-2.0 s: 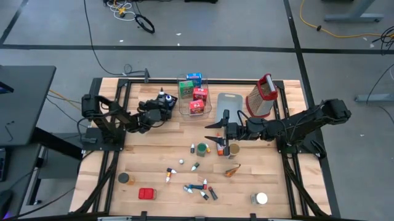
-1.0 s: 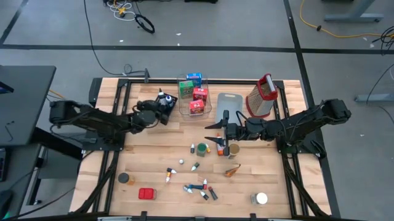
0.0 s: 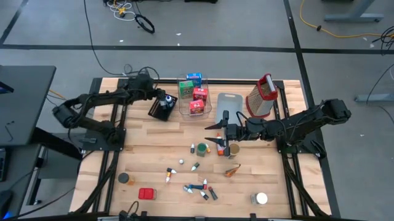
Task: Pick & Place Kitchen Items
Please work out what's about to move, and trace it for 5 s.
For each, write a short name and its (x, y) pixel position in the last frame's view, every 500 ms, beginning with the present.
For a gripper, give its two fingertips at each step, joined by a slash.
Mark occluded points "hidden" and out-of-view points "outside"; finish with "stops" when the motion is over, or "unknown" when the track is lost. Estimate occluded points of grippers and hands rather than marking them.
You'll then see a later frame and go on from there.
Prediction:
robot's left gripper: (158, 91)/(164, 92) (160, 90)/(165, 90) (160, 89)/(163, 89) (163, 89)/(165, 89) (166, 91)/(166, 91) (160, 92)/(163, 93) (158, 98)/(163, 99) (157, 101)/(161, 102) (157, 105)/(161, 106) (155, 108)/(159, 109) (159, 107)/(163, 108)

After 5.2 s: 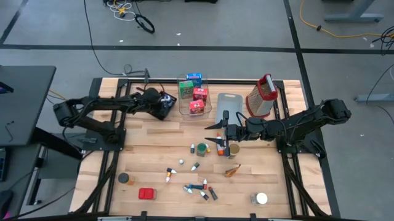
gray-blue bottle with white cap: hidden hidden hidden hidden (161, 103) (162, 102) (162, 100) (160, 97) (157, 94) (156, 94) (157, 99)
robot's left gripper: (160, 108)/(164, 110) (163, 107)/(167, 110) (159, 102)/(163, 108) (157, 98)/(162, 105) (157, 100)/(162, 106) (159, 102)/(164, 108) (161, 100)/(164, 103) (161, 98)/(165, 101) (156, 84)/(159, 87) (157, 94)/(160, 97) (161, 100)/(163, 105)

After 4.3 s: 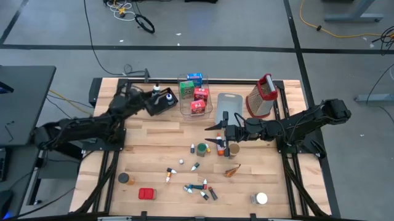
gray-blue bottle with white cap: (156, 93) (156, 97) (157, 102) (156, 105) (155, 106) (155, 107) (156, 108) (157, 108) (162, 110) stops
robot's left gripper: (156, 92)/(159, 95) (158, 95)/(161, 99) (161, 102)/(162, 107) (158, 102)/(158, 109) (158, 103)/(158, 109) (157, 105)/(157, 111) (158, 105)/(158, 111) (159, 105)/(159, 112) (161, 104)/(161, 114) stops
robot's right gripper: (205, 139)/(205, 130) (201, 134)/(202, 124) (198, 137)/(198, 127) (170, 122)/(172, 111) (156, 117)/(158, 105) (156, 116)/(157, 106) (156, 116)/(156, 109) (156, 117)/(156, 111) (163, 115)/(164, 109) (170, 116)/(171, 110) (168, 118)/(169, 111)

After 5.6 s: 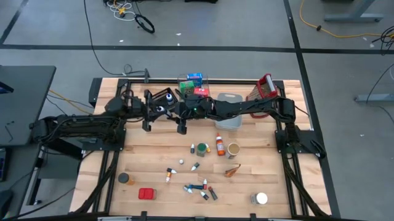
gray-blue bottle with white cap: (164, 110) (164, 110) (164, 109) (162, 102) (157, 97) (159, 96) (163, 95) stops
robot's left gripper: (167, 105)/(167, 111) (167, 106)/(167, 111) (167, 104)/(167, 108) (164, 93)/(166, 97) (158, 87)/(161, 89) (162, 87)/(165, 89) (166, 87)/(169, 89) (165, 86)/(170, 89) (165, 83)/(171, 86) (166, 92)/(168, 98) (162, 118)/(159, 126)
robot's right gripper: (168, 118)/(168, 112) (167, 118)/(168, 112) (168, 117)/(169, 110) (175, 119)/(177, 109) (175, 127)/(177, 116) (175, 132)/(175, 122) (174, 135)/(174, 125) (174, 135)/(174, 125) (174, 137)/(174, 126) (182, 144)/(181, 133) (191, 148)/(190, 136)

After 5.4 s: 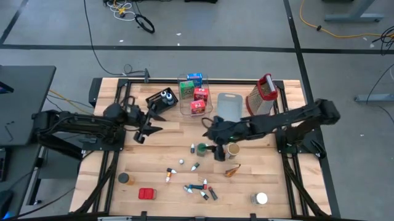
red-orange bottle with white cap: (220, 145) (220, 145) (220, 145) (220, 145) (220, 145) (221, 143) (211, 138) (192, 128) (188, 126) stops
robot's left gripper: (166, 120)/(163, 128) (169, 116)/(168, 124) (169, 111)/(169, 119) (169, 111)/(170, 119) (170, 111)/(171, 119) (170, 111)/(171, 119) (170, 111)/(171, 119) (170, 114)/(170, 122) (185, 116)/(183, 126) (191, 117)/(189, 127) (190, 117)/(189, 126)
robot's right gripper: (203, 148)/(203, 136) (210, 131)/(215, 123) (215, 136)/(221, 130) (216, 148)/(225, 144) (216, 147)/(225, 143) (218, 145)/(224, 143) (208, 141)/(212, 139) (187, 130)/(188, 124) (184, 130)/(184, 123) (185, 131)/(185, 124) (182, 129)/(183, 122)

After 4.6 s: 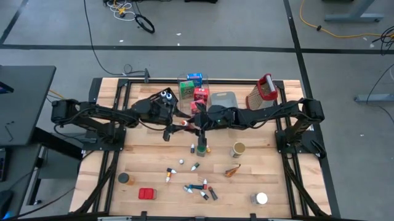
red-orange bottle with white cap: (187, 126) (186, 124) (185, 121) (178, 114) (164, 102) (156, 100) (156, 98) (161, 94) (160, 98) stops
robot's left gripper: (191, 118)/(189, 127) (190, 118)/(189, 126) (190, 118)/(189, 125) (183, 109)/(184, 115) (164, 88)/(167, 93) (157, 92)/(161, 95) (157, 90)/(162, 93) (163, 87)/(167, 90) (161, 90)/(165, 93) (161, 91)/(165, 93) (164, 91)/(167, 94)

